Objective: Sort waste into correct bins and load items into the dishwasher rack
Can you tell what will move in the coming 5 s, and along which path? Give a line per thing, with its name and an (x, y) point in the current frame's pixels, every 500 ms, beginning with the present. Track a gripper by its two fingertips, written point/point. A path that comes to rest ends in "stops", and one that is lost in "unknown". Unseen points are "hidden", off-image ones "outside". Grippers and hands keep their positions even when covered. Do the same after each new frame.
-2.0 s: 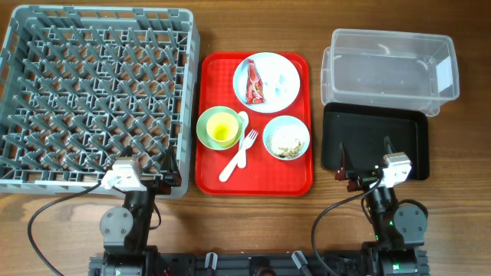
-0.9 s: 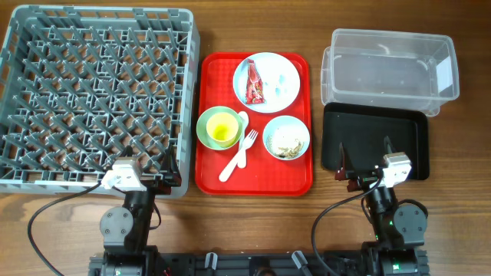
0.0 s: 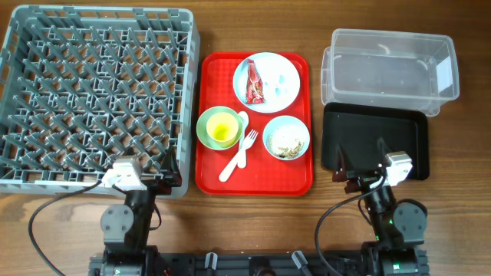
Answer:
crumpled white napkin: (278, 82) (278, 82) (278, 82) (278, 82) (278, 82) (278, 82) hidden hidden (357, 78) (349, 89) hidden
robot's right gripper: (339, 144)/(377, 139) (340, 128)/(380, 123) (327, 93)/(364, 90) (286, 80)/(324, 67) (265, 64)/(295, 55) (260, 80)/(287, 74) (268, 85)/(278, 83) (278, 77)/(278, 77) (361, 36)/(365, 38) (328, 40)/(362, 47) (248, 74)/(283, 69)

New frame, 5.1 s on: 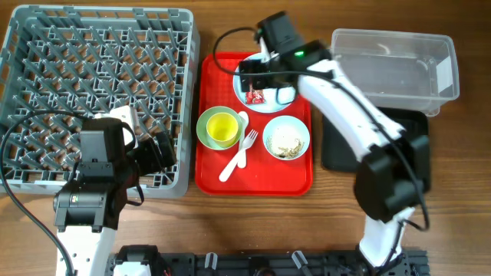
red wrapper: (254, 82) hidden hidden (255, 81) (255, 81) (255, 81) (264, 78) (279, 72) (360, 48) (352, 71) (352, 71)
robot's right gripper: (243, 80)/(277, 76) (244, 96)/(272, 99) (259, 100)/(261, 100) (282, 67)/(282, 67) (245, 57)/(271, 60) (246, 82)/(271, 84) (260, 87)/(265, 87) (285, 71)/(285, 71) (362, 44)/(366, 47) (346, 44)/(379, 60) (313, 83)/(349, 84)

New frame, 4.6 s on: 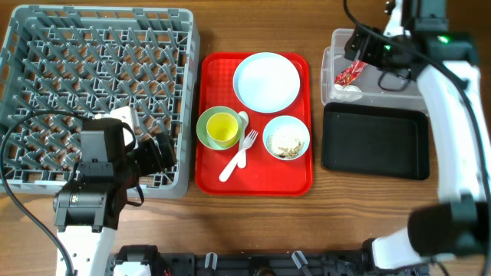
light blue bowl: (286, 138) (286, 138) (286, 138) (286, 138) hidden hidden hidden (291, 134) (318, 117) (333, 122) (346, 118)
rice and food scraps: (287, 143) hidden hidden hidden hidden hidden hidden hidden (325, 121) (342, 132) (347, 137)
robot's right gripper: (346, 48)/(383, 60) (293, 96)/(328, 93) (262, 144)/(297, 134) (249, 145)/(274, 134) (252, 149)/(266, 144) (258, 149)/(266, 147) (267, 148)/(267, 148) (268, 138)/(269, 138) (304, 109)/(304, 109) (330, 112)/(330, 112) (342, 106)/(342, 106)

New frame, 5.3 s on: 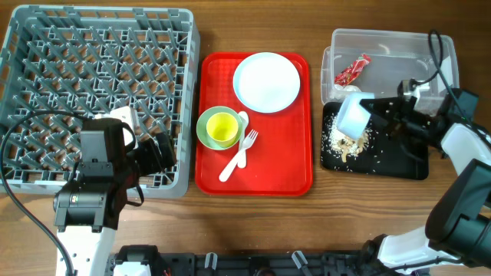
light blue bowl: (354, 115) (373, 116) (374, 106) (342, 82) (308, 60) (316, 27) (299, 51) (270, 78) (266, 83) (263, 87) (263, 87)
robot's right gripper: (361, 103)/(361, 103) (385, 101)/(385, 101) (390, 95)/(390, 95) (341, 72)/(341, 72) (313, 56)/(313, 56) (319, 16)/(319, 16) (288, 52)/(288, 52) (260, 78)/(260, 77) (254, 93)/(261, 89) (242, 95)/(261, 87) (235, 130)/(253, 126)

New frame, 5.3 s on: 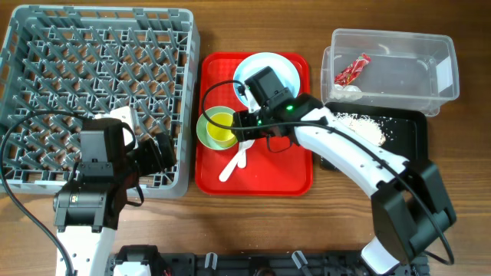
yellow cup: (222, 128) (222, 130) (231, 121) (242, 103) (246, 96) (245, 96) (245, 94) (245, 95) (244, 97) (244, 100) (205, 98)
robot's left gripper: (132, 150)/(171, 140) (132, 150)/(171, 140) (134, 150)/(172, 140) (186, 110)/(210, 106) (225, 96)/(232, 100) (245, 99)/(248, 105) (247, 100)/(250, 105) (247, 98)/(250, 103) (247, 97)/(250, 101) (247, 100)/(250, 104) (204, 90)/(213, 90)
robot's right gripper: (233, 130)/(250, 127) (233, 132)/(238, 131) (247, 119)/(247, 119) (269, 91)/(269, 91) (261, 95)/(261, 95) (260, 94)/(260, 94) (260, 92)/(260, 92) (256, 95)/(256, 95) (254, 96)/(254, 96) (254, 94)/(255, 94) (272, 92)/(279, 94)

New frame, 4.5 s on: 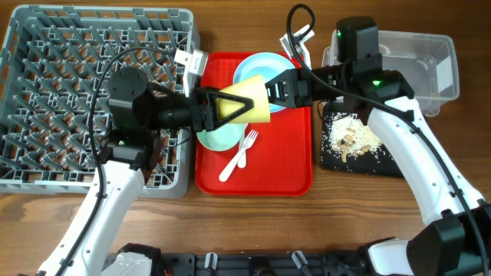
yellow cup: (244, 100) (205, 98) (167, 108) (152, 130) (137, 151) (133, 159) (135, 157) (134, 154) stops
robot's left gripper: (247, 100)/(250, 104) (204, 90)/(213, 90) (140, 123)/(155, 112) (117, 151)/(134, 138) (115, 164)/(133, 150) (116, 168)/(147, 145) (107, 152)/(140, 128) (163, 115)/(201, 110) (226, 126)/(260, 137) (236, 141)/(245, 144) (240, 139)/(240, 139)
robot's right gripper: (254, 94)/(255, 94) (272, 92)/(279, 94) (308, 107)/(320, 107) (321, 108)/(335, 108) (322, 111)/(336, 111) (322, 111)/(336, 112) (320, 111)/(338, 112) (322, 110)/(344, 113) (341, 110)/(367, 119) stops

